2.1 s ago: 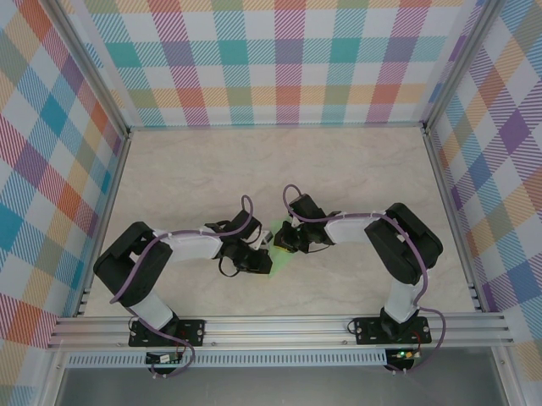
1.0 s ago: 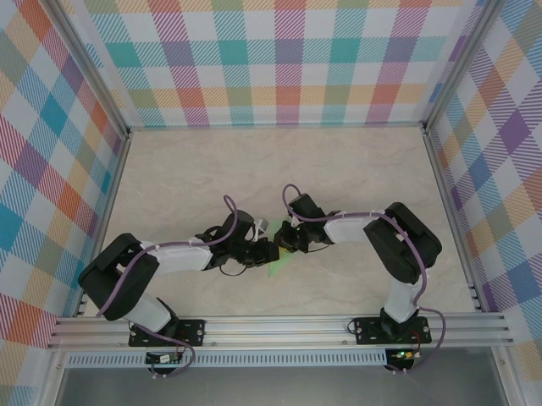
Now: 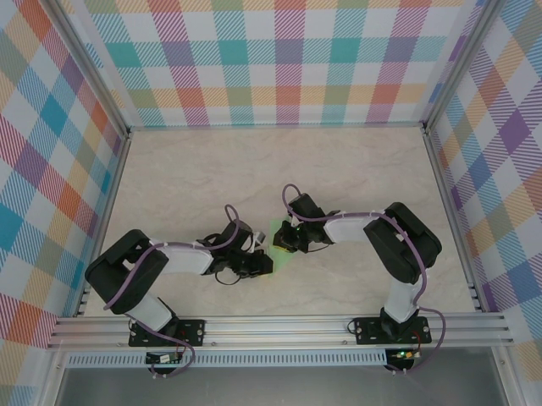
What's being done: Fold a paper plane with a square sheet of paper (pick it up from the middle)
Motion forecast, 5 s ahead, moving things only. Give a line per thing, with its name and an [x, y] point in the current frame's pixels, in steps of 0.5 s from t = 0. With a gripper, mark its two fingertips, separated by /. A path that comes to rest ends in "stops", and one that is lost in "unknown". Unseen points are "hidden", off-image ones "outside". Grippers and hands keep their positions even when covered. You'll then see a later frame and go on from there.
robot's left gripper: [271, 272]/[273, 272] [260, 279]/[263, 278] [274, 265]/[279, 263] [272, 272]/[277, 270] [264, 281]/[267, 280] [269, 258]/[272, 257] [276, 256]/[277, 255] [273, 257]/[273, 257] stops
robot's right gripper: [275, 246]/[276, 247] [275, 246]/[276, 247] [274, 246]/[276, 247] [274, 246]/[277, 247] [274, 246]/[276, 247] [274, 245]/[276, 247] [274, 245]/[276, 247] [275, 243]/[278, 244] [273, 236]/[273, 236] [275, 242]/[276, 242] [286, 227]/[287, 227]

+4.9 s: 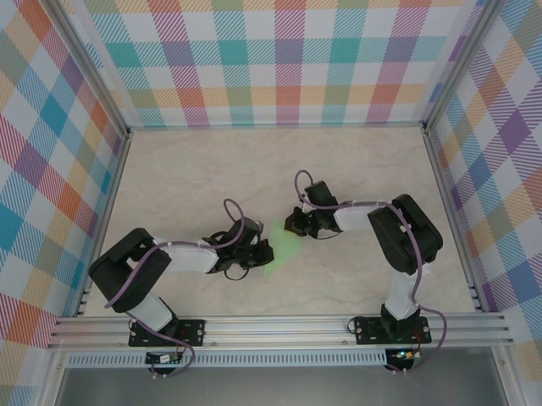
robot's left gripper: [271, 257]/[271, 257] [270, 257]/[270, 257] [270, 257]/[270, 257] [270, 257]/[270, 257] [270, 257]/[270, 257] [269, 258]/[269, 258] [259, 264]/[260, 264] [275, 250]/[278, 248] [271, 258]/[274, 255] [253, 273]/[257, 271] [265, 258]/[269, 255]
robot's right gripper: [286, 228]/[286, 228] [296, 215]/[297, 215] [284, 213]/[285, 213] [276, 242]/[277, 243] [296, 216]/[297, 216] [277, 229]/[278, 229] [278, 239]/[279, 239] stops

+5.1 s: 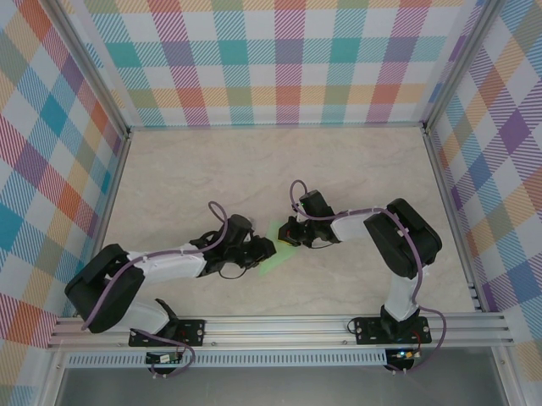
robot's left gripper: [270, 254]/[275, 251] [265, 267]/[270, 264] [253, 274]/[259, 272] [263, 269]/[269, 266] [251, 278]/[257, 276] [254, 251]/[263, 248] [257, 249]/[268, 248] stops
robot's right gripper: [279, 239]/[279, 239] [279, 239]/[279, 239] [279, 239]/[279, 239] [279, 239]/[279, 239] [279, 239]/[279, 239] [283, 228]/[291, 231] [298, 245]/[307, 250] [294, 246]/[302, 250] [291, 245]/[298, 249] [286, 238]/[294, 243] [284, 239]/[292, 245]

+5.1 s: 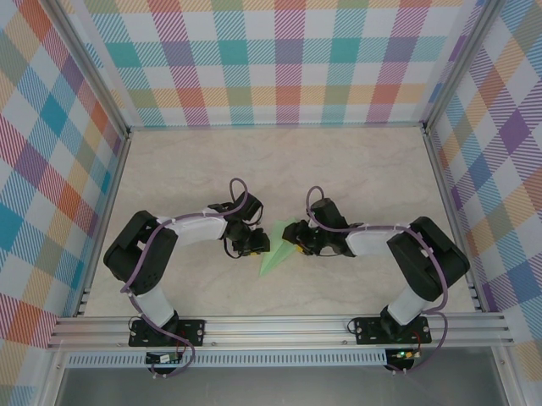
green folded paper: [280, 244] [279, 244] [283, 235] [287, 226] [278, 236] [268, 245] [263, 251] [263, 249] [268, 248] [278, 249] [278, 249]
robot's left gripper: [260, 252]/[266, 251] [259, 252]/[266, 251] [256, 252]/[263, 251] [218, 240]/[229, 236] [183, 247]/[198, 238] [168, 255]/[183, 244] [179, 255]/[195, 244] [202, 256]/[220, 247] [212, 256]/[230, 247] [223, 257]/[242, 248] [238, 254]/[256, 246]
robot's right gripper: [282, 237]/[290, 244] [278, 235]/[285, 240] [277, 234]/[279, 235] [285, 218]/[286, 219] [306, 212]/[308, 211] [253, 243]/[265, 237] [248, 232]/[259, 231] [257, 240]/[263, 241] [275, 239]/[280, 242] [283, 231]/[290, 234] [281, 250]/[286, 252]

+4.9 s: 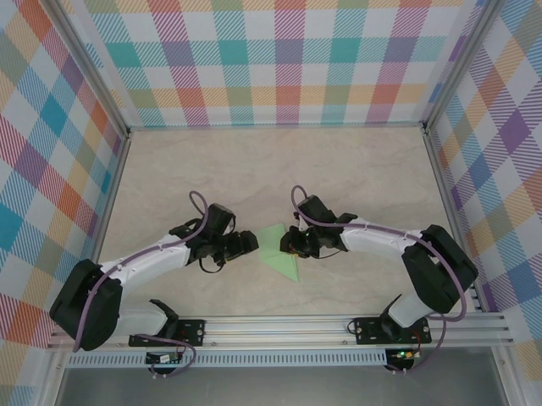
robot's left gripper: [236, 255]/[254, 246] [243, 253]/[261, 244] [248, 253]/[265, 243] [255, 256]/[271, 245] [261, 258]/[274, 247] [260, 260]/[274, 248] [259, 261]/[273, 249] [261, 260]/[273, 250] [266, 255]/[275, 247] [266, 248]/[274, 242] [268, 241]/[272, 238]

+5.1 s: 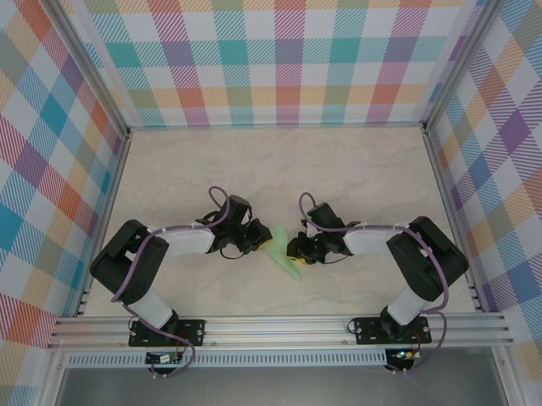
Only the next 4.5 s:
robot's left gripper: [269, 240]/[271, 238] [265, 238]/[266, 238] [266, 236]/[266, 236] [266, 237]/[266, 237] [265, 237]/[265, 237] [265, 237]/[265, 237] [264, 234]/[264, 234] [260, 237]/[267, 231] [246, 237]/[260, 227] [244, 239]/[258, 229]
robot's right gripper: [287, 255]/[293, 257] [295, 240]/[308, 242] [279, 266]/[291, 258] [276, 265]/[284, 258] [279, 263]/[284, 259] [282, 260]/[283, 260] [283, 261]/[285, 260] [283, 261]/[283, 261] stops

